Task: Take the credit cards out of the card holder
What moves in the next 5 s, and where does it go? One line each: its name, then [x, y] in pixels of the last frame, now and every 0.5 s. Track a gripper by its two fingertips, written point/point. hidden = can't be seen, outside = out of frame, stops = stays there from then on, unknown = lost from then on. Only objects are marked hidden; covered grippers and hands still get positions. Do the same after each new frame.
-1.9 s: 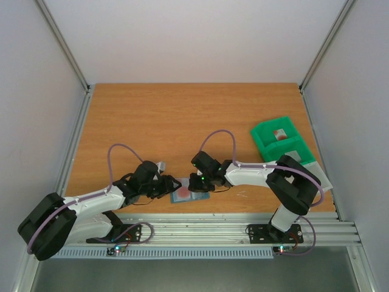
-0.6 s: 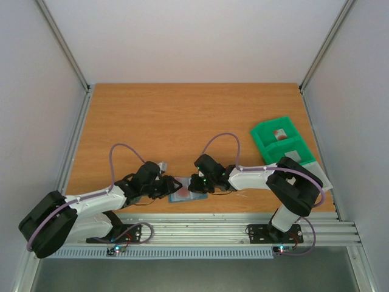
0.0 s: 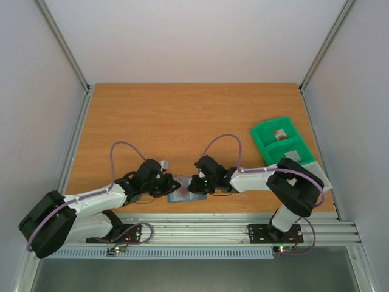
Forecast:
red credit card: [182, 189] [181, 189] [184, 189] [190, 189] [196, 189] [196, 189] [195, 189] [192, 189] stops
robot's left gripper: [180, 186]/[180, 186] [179, 188]/[179, 188] [183, 187]/[186, 186] [193, 189]/[196, 188] [188, 186]/[194, 184] [183, 190]/[190, 189] [189, 190]/[195, 188] [185, 191]/[191, 188] [179, 191]/[185, 189] [180, 191]/[185, 189] [185, 191]/[185, 191]
robot's right gripper: [188, 190]/[188, 190] [198, 187]/[202, 184] [204, 188]/[208, 186] [209, 188]/[212, 186] [209, 186]/[211, 185] [198, 184]/[200, 183] [199, 187]/[201, 186] [196, 187]/[197, 186] stops

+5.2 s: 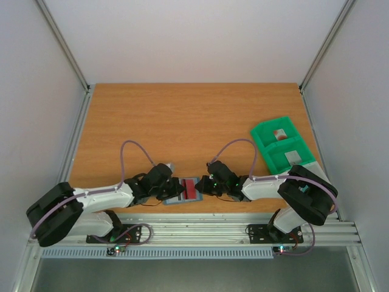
red credit card: [189, 189] [178, 186] [173, 181] [173, 181] [174, 182] [176, 182] [177, 187] [190, 182] [196, 178] [222, 155] [250, 132]
robot's left gripper: [184, 190]/[184, 190] [173, 188]/[173, 188] [169, 182]/[169, 182] [168, 184]/[168, 184] [169, 184]/[169, 184] [170, 183]/[170, 183] [156, 183]/[170, 175] [155, 179]/[171, 178] [166, 181]/[179, 181] [157, 181]/[174, 182] [158, 176]/[177, 180]
robot's right gripper: [195, 188]/[196, 188] [199, 190]/[200, 189] [193, 182]/[195, 179] [181, 196]/[182, 191] [176, 193]/[176, 187] [178, 189]/[178, 188] [181, 193]/[181, 193] [197, 179]/[197, 179] [201, 179]/[201, 179] [221, 152]/[221, 152] [252, 132]/[252, 132]

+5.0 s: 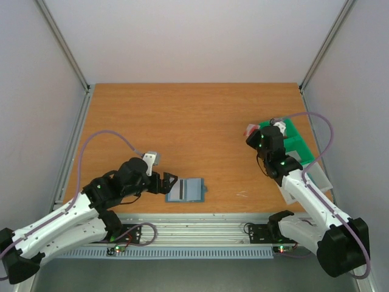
red credit card: [252, 130] [267, 131] [279, 133] stops
robot's left gripper: [158, 175]/[177, 180] [161, 171]/[181, 178] [161, 170]/[181, 177] [160, 170]/[181, 176] [159, 171]/[180, 177] [158, 173]/[177, 175] [164, 178]/[178, 175] [168, 184]/[179, 180] [171, 185]/[176, 183] [172, 186]/[173, 186] [173, 187]/[173, 187]
robot's right gripper: [254, 131]/[254, 131] [281, 126]/[281, 126] [285, 125]/[285, 125] [283, 122]/[284, 123] [282, 129]/[285, 131] [279, 125]/[284, 129] [250, 129]/[255, 131] [212, 154]/[215, 154] [193, 171]/[196, 171] [184, 182]/[187, 181] [182, 183]/[185, 182]

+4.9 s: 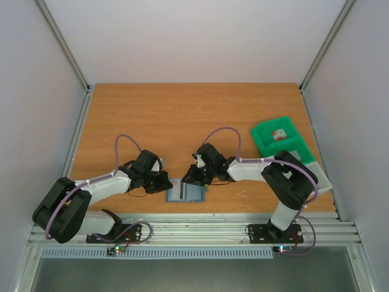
white credit card: [177, 189] [178, 189] [178, 189] [180, 188] [182, 187] [185, 186] [189, 184] [190, 174] [190, 171] stops
robot's left gripper: [173, 187]/[173, 187] [173, 187]/[173, 187] [173, 187]/[173, 187] [173, 186]/[174, 186] [173, 185]/[174, 185] [173, 185]/[174, 185] [173, 185]/[178, 184] [177, 174]/[182, 176] [181, 171]/[188, 179] [184, 171]/[190, 180] [185, 174]/[185, 174]
robot's right gripper: [183, 182]/[185, 181] [182, 183]/[185, 183] [183, 182]/[183, 182] [185, 181]/[185, 181] [188, 181]/[188, 181] [190, 180]/[190, 180] [194, 176]/[194, 176] [197, 167]/[197, 167] [198, 163]/[198, 163] [197, 163]/[197, 163] [194, 162]/[195, 162]

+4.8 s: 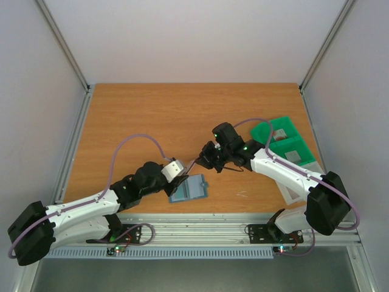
white credit card: [189, 169] [190, 168] [194, 167] [200, 169] [201, 172] [207, 170] [224, 158] [259, 146] [288, 154] [292, 157] [292, 157]
robot's left gripper: [185, 172]/[188, 177] [185, 173]/[185, 173] [188, 172]/[188, 172] [194, 174]/[194, 174] [194, 178]/[194, 178] [192, 176]/[196, 180] [177, 170]/[191, 177] [176, 169]/[192, 178] [179, 169]/[194, 179] [182, 169]/[196, 179] [184, 172]/[198, 181]
robot's right gripper: [195, 162]/[195, 162] [193, 163]/[197, 164] [201, 165]/[208, 161] [209, 175]/[215, 170] [211, 173]/[212, 172] [213, 171]/[213, 171] [229, 161]/[229, 161] [263, 145]/[263, 145] [295, 145]/[295, 145] [304, 145]/[304, 145] [298, 150]/[298, 150]

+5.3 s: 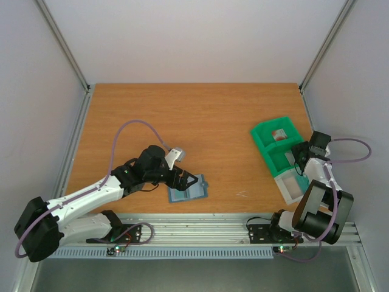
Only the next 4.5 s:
robot's left gripper: [183, 172]/[197, 181] [180, 173]/[195, 182] [178, 173]/[194, 181] [176, 177]/[192, 180] [176, 179]/[190, 177] [170, 182]/[181, 178] [171, 184]/[180, 180] stops
robot's right gripper: [298, 152]/[298, 152] [297, 150]/[299, 152] [297, 153]/[299, 155] [295, 150]/[299, 155] [265, 144]/[270, 149] [228, 156]/[233, 157] [206, 171]/[211, 171] [197, 181]/[200, 181] [200, 179]/[203, 179] [190, 182]/[192, 181]

